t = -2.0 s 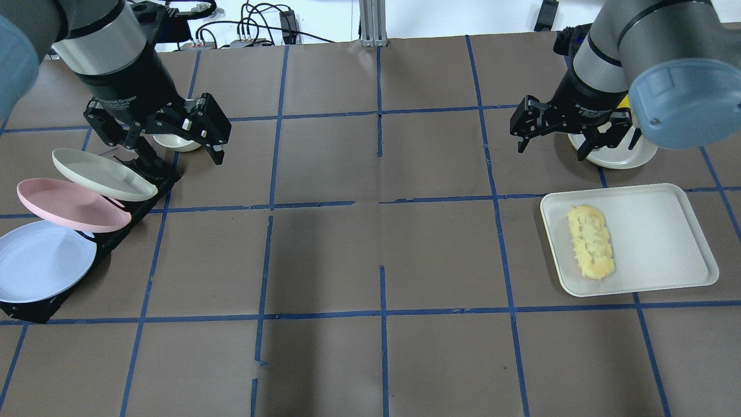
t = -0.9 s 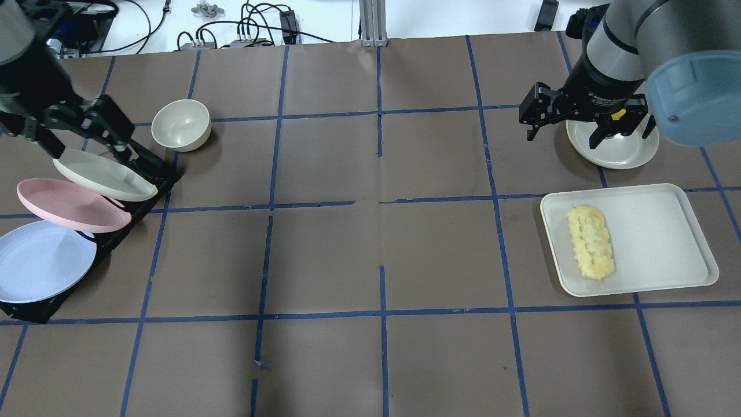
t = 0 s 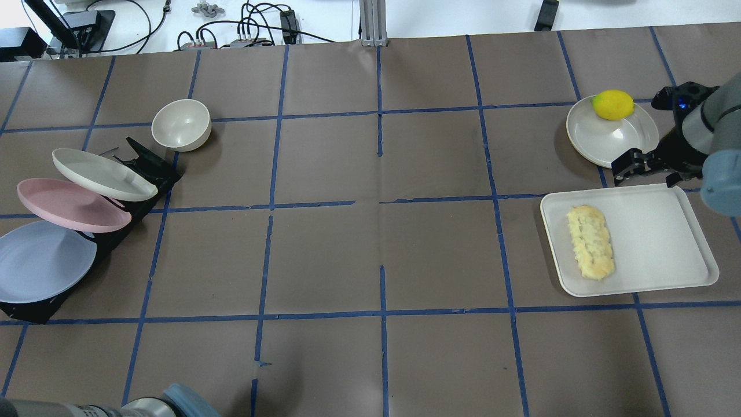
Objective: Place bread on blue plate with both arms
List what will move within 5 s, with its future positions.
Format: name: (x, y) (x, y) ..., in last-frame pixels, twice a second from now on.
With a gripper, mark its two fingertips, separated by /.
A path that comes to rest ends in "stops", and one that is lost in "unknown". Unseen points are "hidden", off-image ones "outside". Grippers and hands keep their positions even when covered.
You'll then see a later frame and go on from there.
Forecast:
blue plate: (41, 262) (41, 262) (41, 262) (41, 262) (37, 263) (20, 268) (2, 272) (47, 262) (177, 217) (306, 193) (355, 188)
long yellow bread: (591, 241) (591, 241) (591, 241) (591, 241) (593, 240) (606, 231) (637, 201) (607, 178) (587, 165) stops
robot's left gripper: outside outside outside outside/(10, 254) (0, 256)/(4, 256) outside outside outside (137, 202)/(140, 202) (266, 186)/(268, 186) (330, 183)/(332, 183)
robot's right gripper: (619, 179)/(668, 181) (594, 196)/(641, 202) (578, 220)/(623, 227) (570, 235)/(614, 243) (570, 236)/(612, 242) (596, 229)/(606, 231) (636, 193)/(643, 194) (607, 168)/(614, 169) (583, 155)/(590, 155) (577, 155)/(584, 156) (577, 156)/(584, 157)

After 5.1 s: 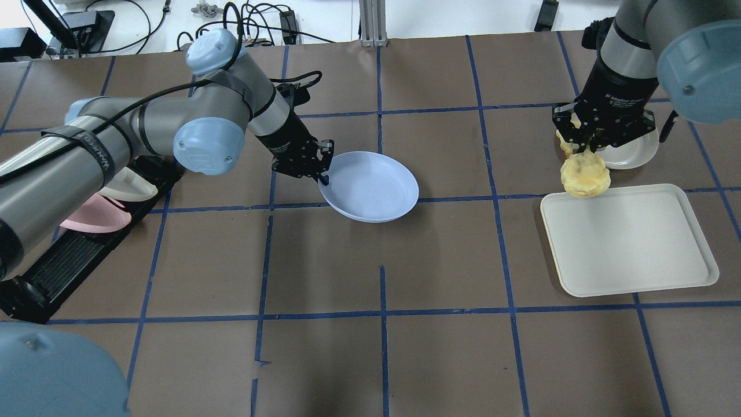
blue plate: (368, 186) (389, 193) stops
long yellow bread: (582, 166) (575, 167) (506, 175) (418, 184) (403, 183) stops
robot's left gripper: (335, 183)/(338, 183) (314, 172)/(337, 165) (220, 166)/(266, 153) (156, 169)/(215, 163) (136, 150)/(201, 151) (136, 147)/(201, 150) (141, 149)/(205, 152) (143, 144)/(207, 146) (156, 145)/(218, 145) (158, 145)/(220, 144) (163, 143)/(224, 141)
robot's right gripper: (578, 156)/(585, 157) (573, 157)/(580, 158) (481, 162)/(486, 162) (415, 175)/(421, 175) (392, 169)/(411, 170) (400, 150)/(441, 151) (469, 137)/(518, 131) (572, 145)/(630, 141) (571, 120)/(632, 124) (556, 110)/(617, 117) (557, 111)/(619, 119)

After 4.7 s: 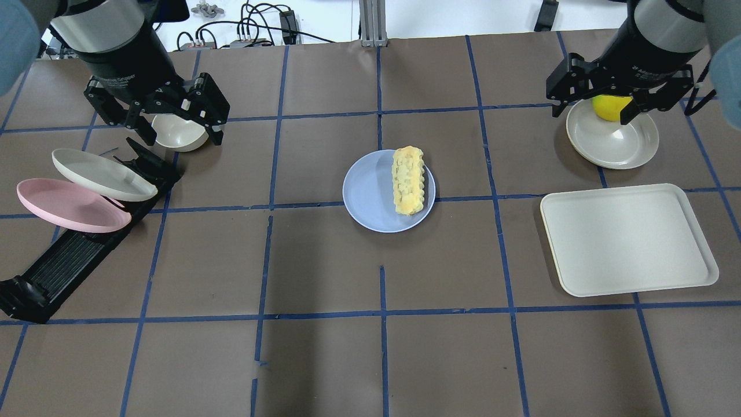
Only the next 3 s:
robot's left gripper: (159, 143)/(221, 142) (168, 146)/(228, 145) (172, 145)/(230, 144) (173, 143)/(231, 143) (173, 147)/(231, 146) (172, 153)/(230, 152) (172, 154)/(230, 153)
robot's right gripper: (557, 111)/(619, 119) (556, 114)/(618, 121) (555, 116)/(617, 124) (555, 116)/(618, 124) (556, 117)/(618, 124) (553, 125)/(615, 132) (552, 131)/(613, 139)

